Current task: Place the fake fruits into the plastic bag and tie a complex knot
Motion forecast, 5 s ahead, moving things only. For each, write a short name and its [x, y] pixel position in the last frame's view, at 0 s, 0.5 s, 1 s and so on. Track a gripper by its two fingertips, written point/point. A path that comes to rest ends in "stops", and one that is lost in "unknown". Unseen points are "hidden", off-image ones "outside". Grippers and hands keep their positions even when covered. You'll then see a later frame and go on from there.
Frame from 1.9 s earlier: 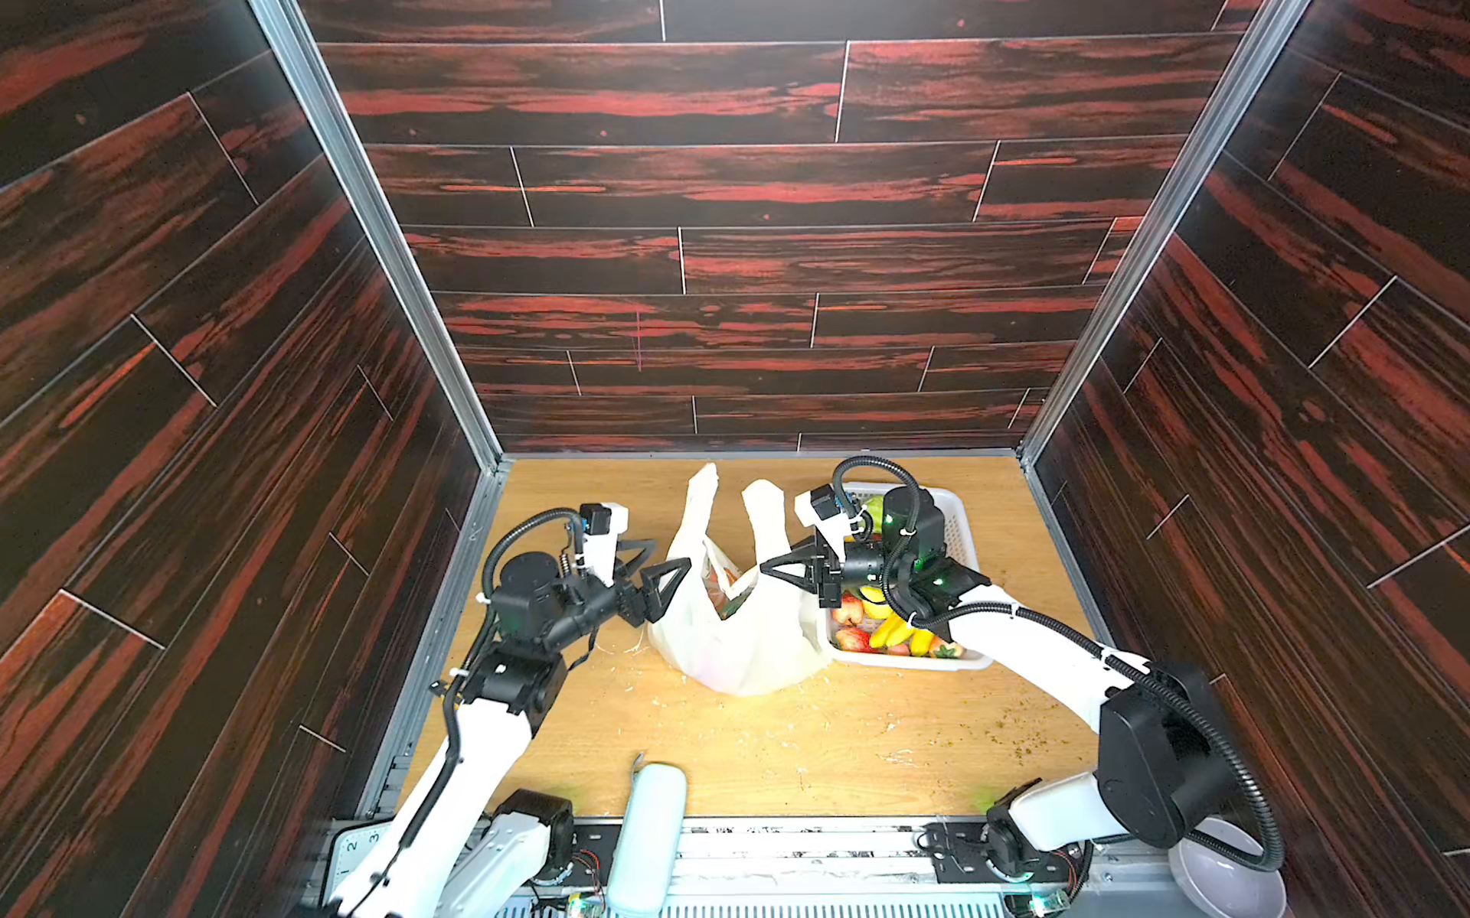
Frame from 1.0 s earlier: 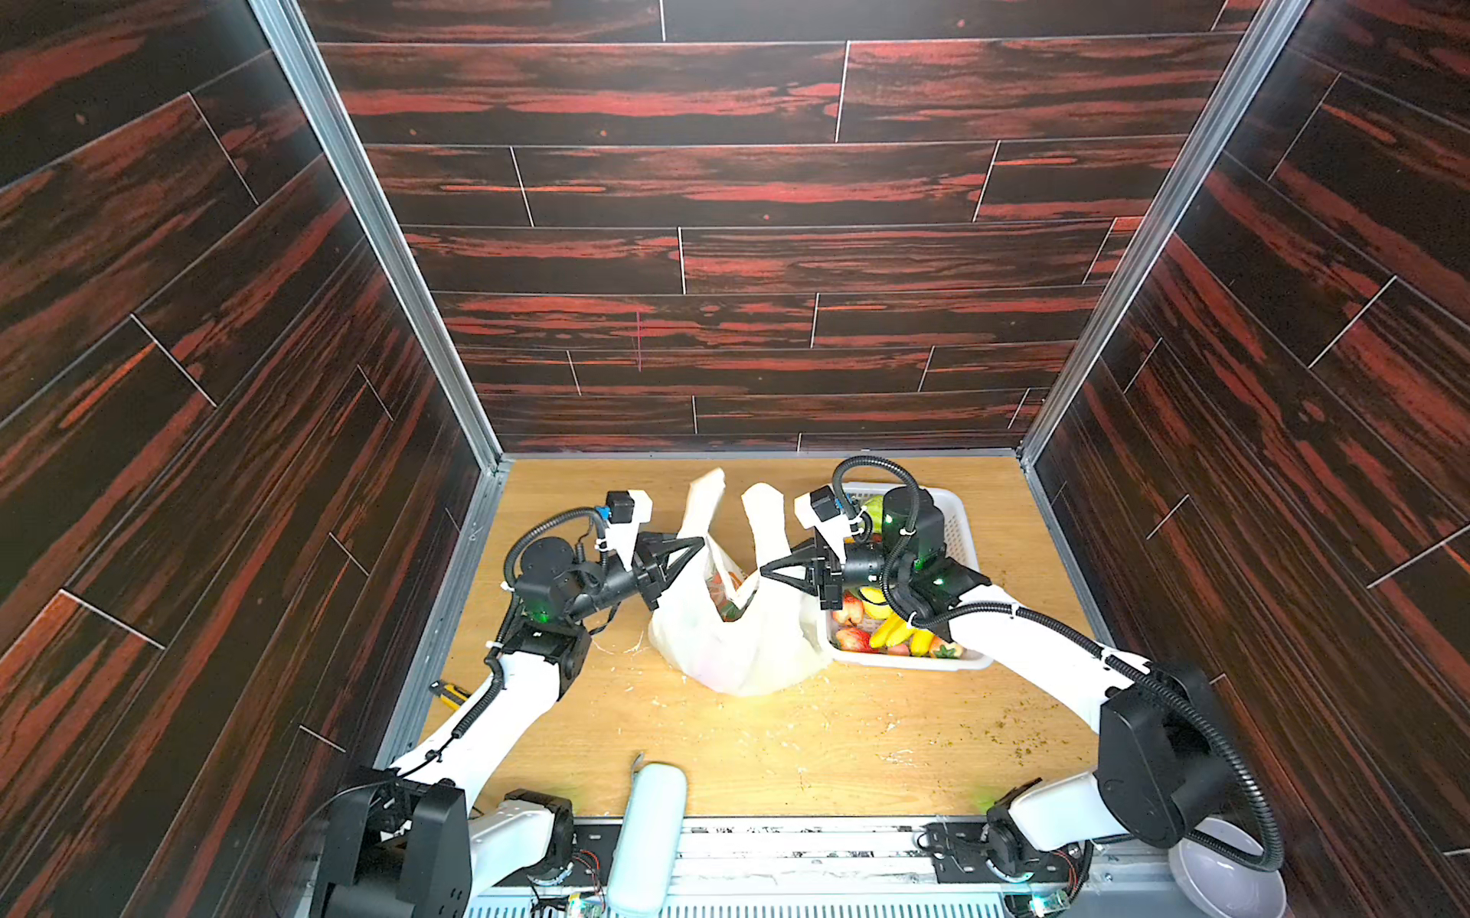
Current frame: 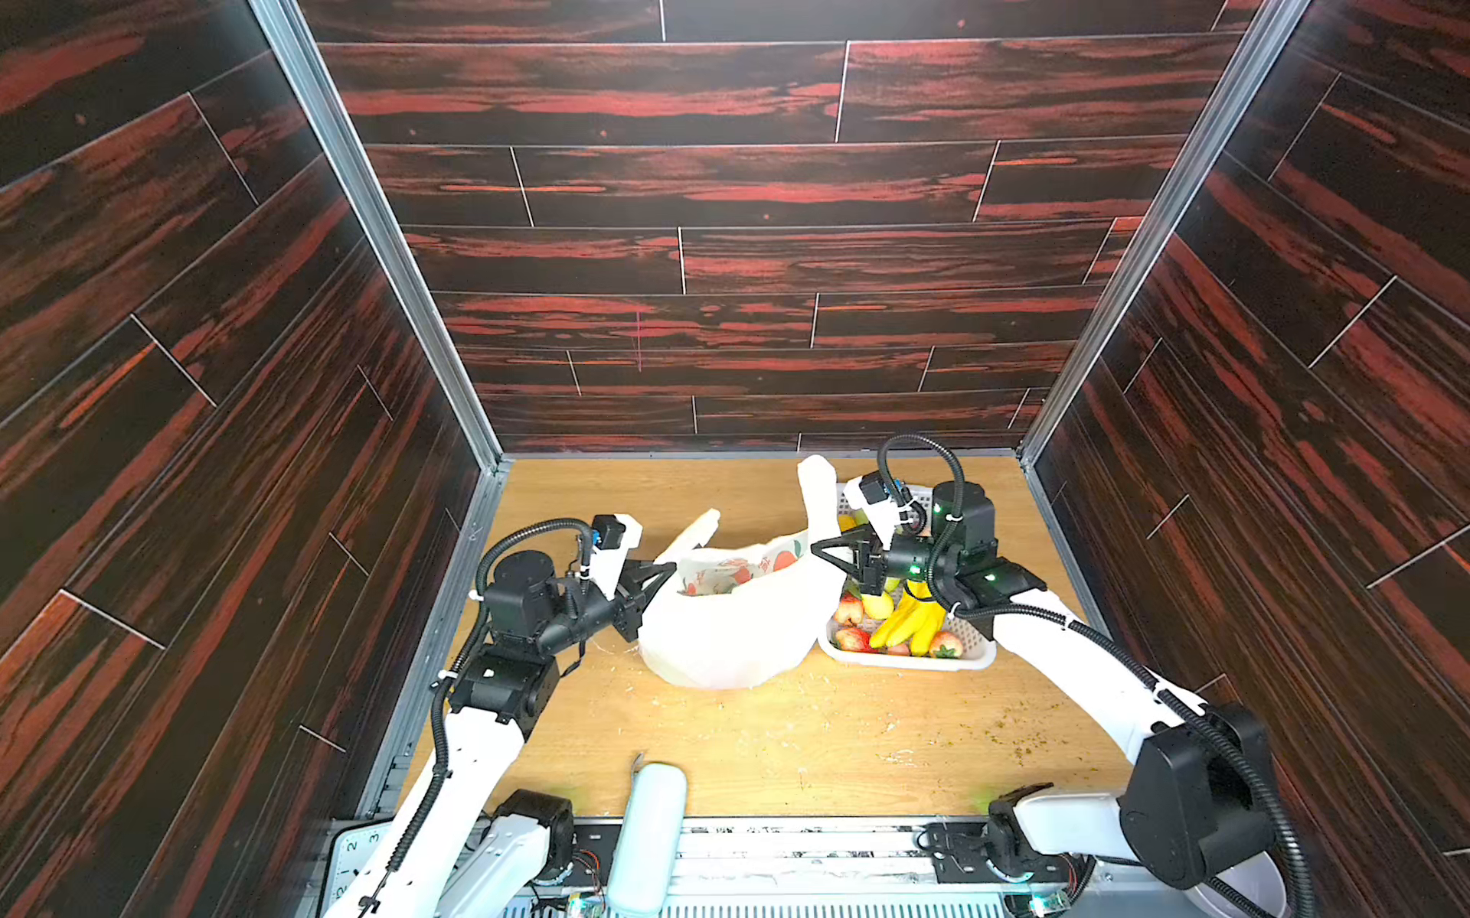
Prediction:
robot's left gripper: [674, 565]/[674, 565] [707, 575]/[707, 576] [726, 582]/[727, 583] [727, 583]/[727, 584] [734, 580]/[734, 581] [734, 578]/[734, 578] [731, 581]/[731, 581] [720, 570]/[727, 579] [678, 513]/[702, 532] [699, 475]/[718, 483] [763, 477]/[772, 498]
robot's right gripper: [813, 547]/[813, 547] [784, 545]/[784, 544] [770, 566]/[770, 556] [770, 582]/[770, 551] [766, 587]/[765, 550] [760, 583]/[759, 552] [758, 566]/[758, 563] stops

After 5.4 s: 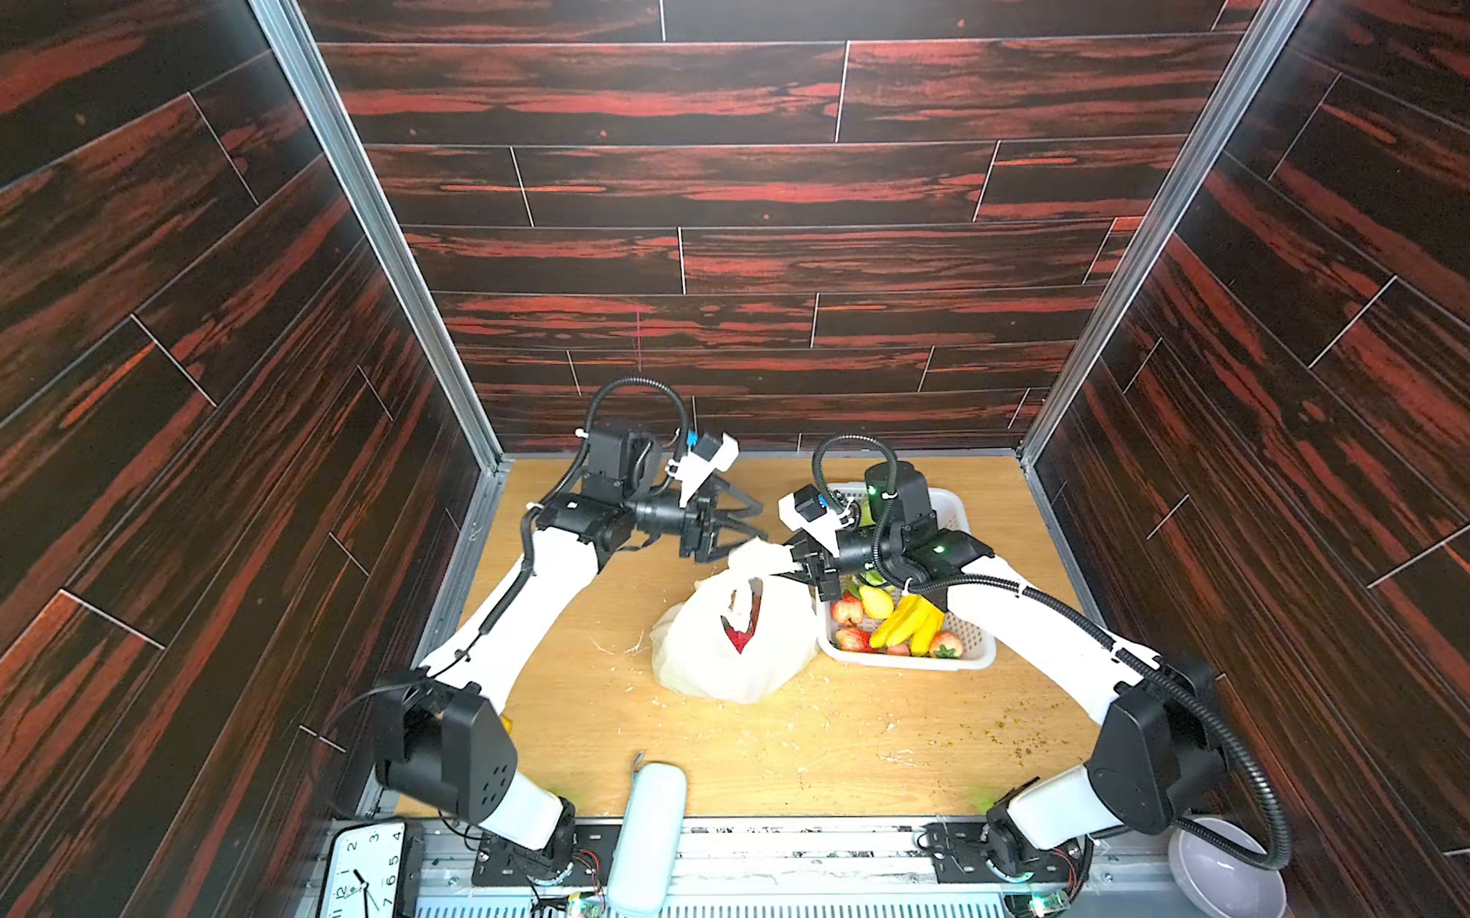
robot's left gripper: [763, 509]/[766, 538] [759, 522]/[765, 554] [753, 532]/[765, 562] [752, 549]/[760, 564] [755, 560]/[755, 561] [753, 559]/[754, 560] [754, 557]/[754, 557] [753, 556]/[753, 556] [753, 556]/[753, 556] [754, 552]/[754, 552] [743, 534]/[752, 552]
robot's right gripper: [757, 568]/[757, 567] [759, 565]/[759, 564] [760, 559]/[760, 558] [760, 556]/[760, 555] [763, 559]/[764, 550] [791, 586]/[801, 542] [795, 565]/[809, 510] [771, 576]/[779, 526] [759, 577]/[765, 540] [751, 575]/[753, 561] [750, 565]/[750, 564]

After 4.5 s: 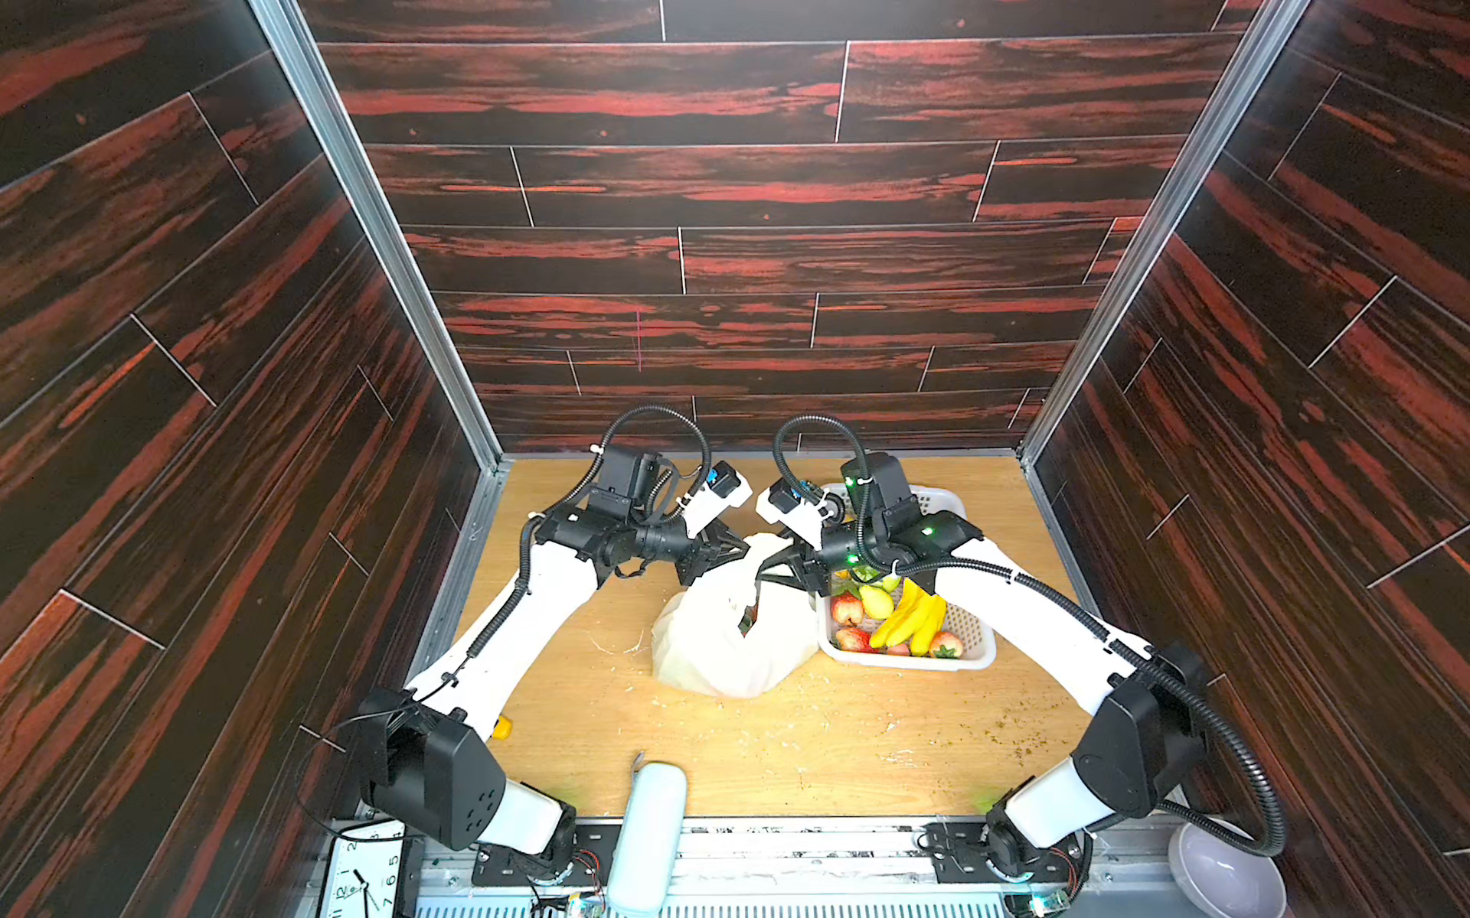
robot's left gripper: [753, 551]/[754, 552] [741, 533]/[751, 553] [683, 527]/[701, 541] [721, 547]/[733, 564] [735, 561]/[747, 583] [745, 560]/[756, 585] [748, 567]/[758, 594] [748, 565]/[758, 592] [751, 564]/[760, 586] [754, 581]/[755, 582] [753, 586]/[753, 586]
robot's right gripper: [750, 574]/[752, 562] [750, 565]/[750, 564] [753, 557]/[753, 556] [756, 560]/[756, 559] [764, 551]/[764, 550] [760, 554]/[761, 553] [764, 549]/[764, 548] [764, 549]/[765, 549] [756, 552]/[757, 551] [758, 553]/[759, 552] [772, 576]/[783, 547]

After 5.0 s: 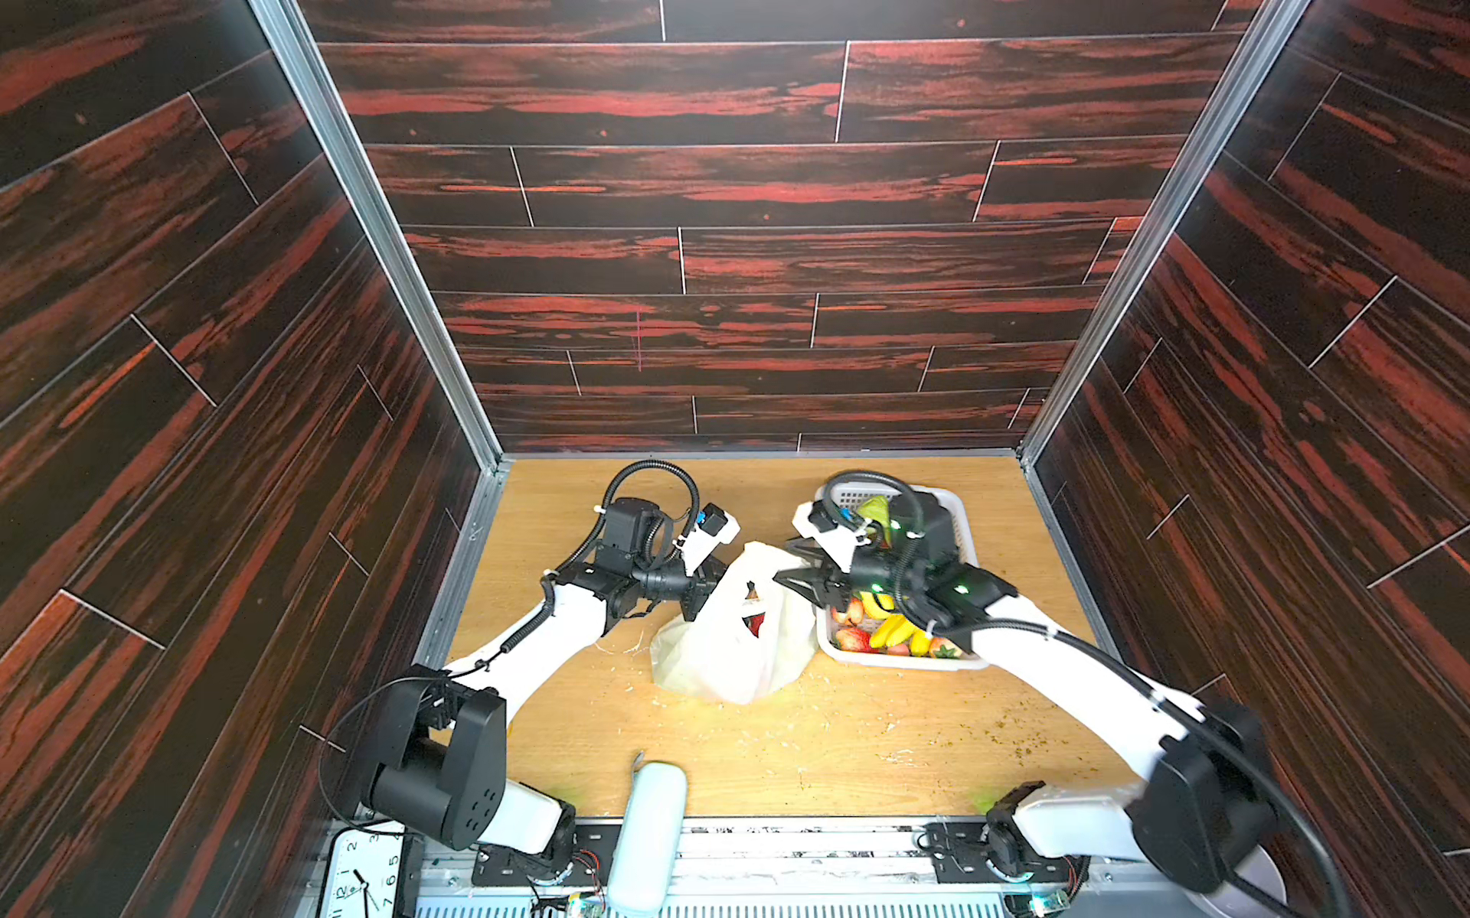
robot's left gripper: [753, 586]/[753, 586] [753, 586]/[753, 587] [752, 587]/[752, 587] [751, 590]/[752, 590] [751, 591]/[751, 592] [750, 591]/[750, 592] [745, 578]/[745, 578] [733, 572]/[733, 572] [708, 563]/[708, 563] [684, 563]/[684, 563] [663, 571]/[664, 571]
robot's right gripper: [772, 576]/[783, 547] [815, 605]/[828, 574] [803, 594]/[810, 586] [792, 586]/[802, 579] [782, 575]/[795, 567] [786, 567]/[787, 565] [797, 572]/[798, 572] [808, 581]/[809, 581] [818, 586]/[819, 586] [826, 586]/[827, 586] [835, 583]/[836, 583]

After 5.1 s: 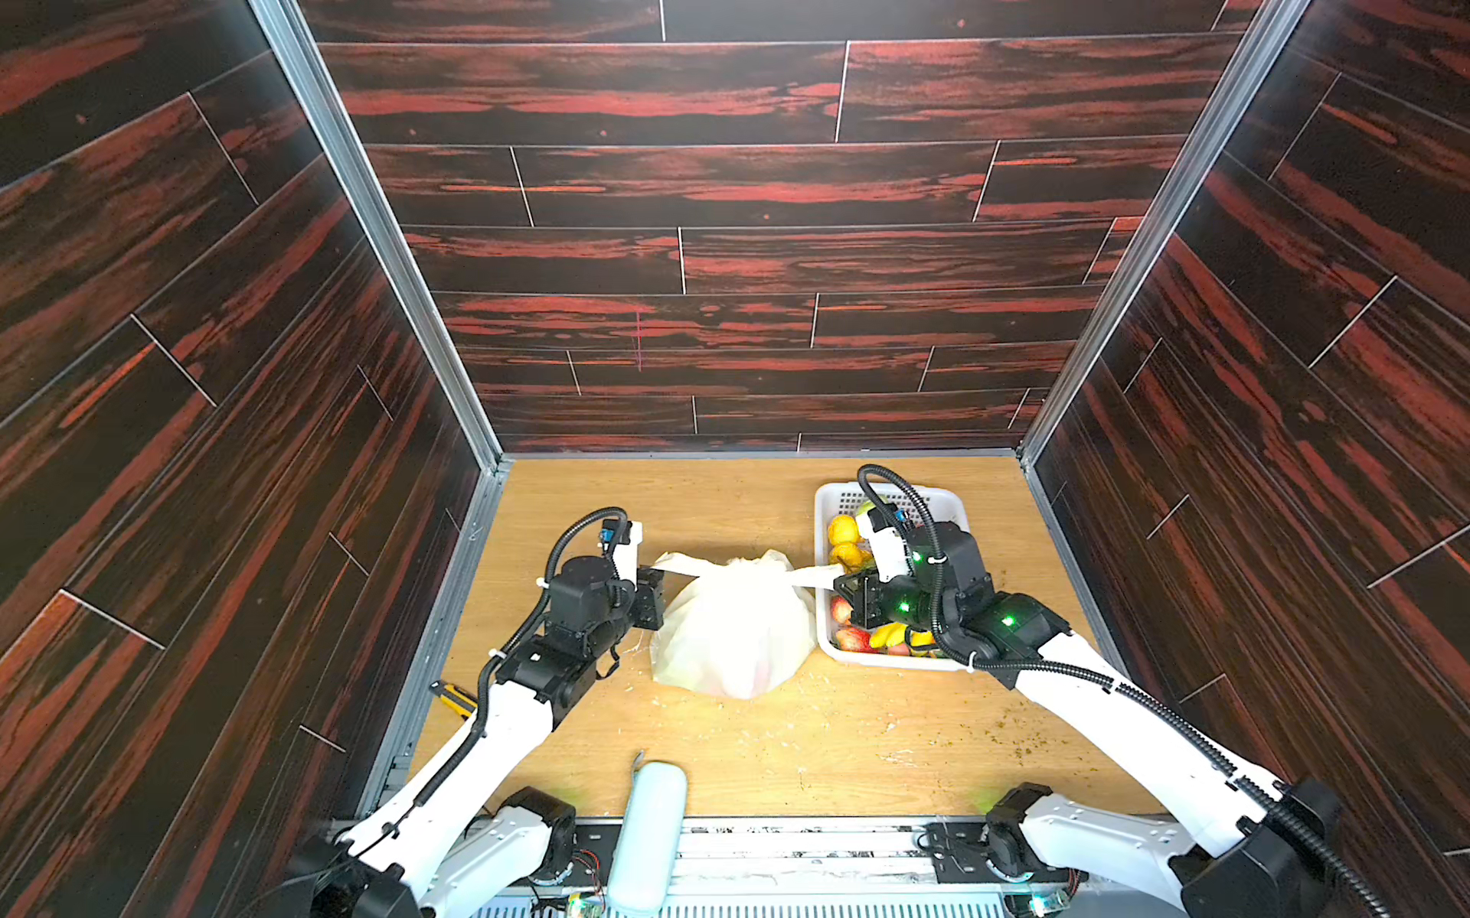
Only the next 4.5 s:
robot's left gripper: [659, 570]/[659, 570] [641, 580]/[641, 580] [633, 596]/[634, 596] [633, 602]/[633, 602] [580, 577]/[611, 569] [489, 584]/[551, 555] [480, 621]/[536, 589] [509, 612]/[564, 589] [530, 591]/[585, 577] [536, 585]/[589, 573]
robot's right gripper: [837, 584]/[838, 584] [849, 588]/[849, 588] [863, 598]/[864, 598] [867, 603]/[867, 603] [875, 573]/[913, 570] [960, 546]/[1024, 555] [967, 593]/[1026, 608] [950, 576]/[1009, 581] [951, 557]/[1007, 561] [955, 557]/[1010, 562]

